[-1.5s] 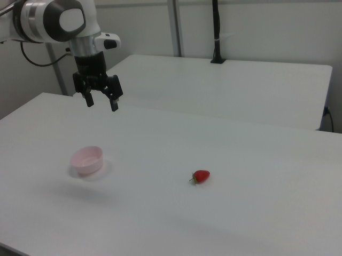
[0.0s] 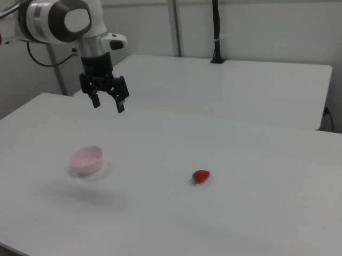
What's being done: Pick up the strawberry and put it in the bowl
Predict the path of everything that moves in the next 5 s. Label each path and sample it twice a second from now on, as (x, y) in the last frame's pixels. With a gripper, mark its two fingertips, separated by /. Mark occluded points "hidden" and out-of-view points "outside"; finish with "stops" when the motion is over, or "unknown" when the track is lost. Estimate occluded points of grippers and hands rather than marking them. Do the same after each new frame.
red strawberry: (200, 177) (200, 177) (200, 177) (200, 177) (200, 177) (194, 172) (185, 166) (177, 161) (140, 156) (91, 153) (90, 158)
black robot gripper: (97, 107)/(121, 112) (121, 116)/(143, 123) (143, 125)/(165, 134) (160, 140)/(179, 151) (177, 155)/(193, 167) (178, 158)/(192, 169) (175, 157)/(187, 167) (172, 157)/(182, 164) (136, 154)/(146, 160) (87, 150)/(98, 156) (78, 154)/(94, 158)

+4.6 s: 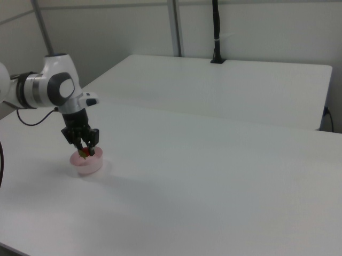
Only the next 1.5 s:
red strawberry: (85, 152) (91, 159) stops
black robot gripper: (80, 149)/(92, 155) (78, 155)/(94, 158) (83, 133)/(102, 137) (87, 118)/(107, 123)

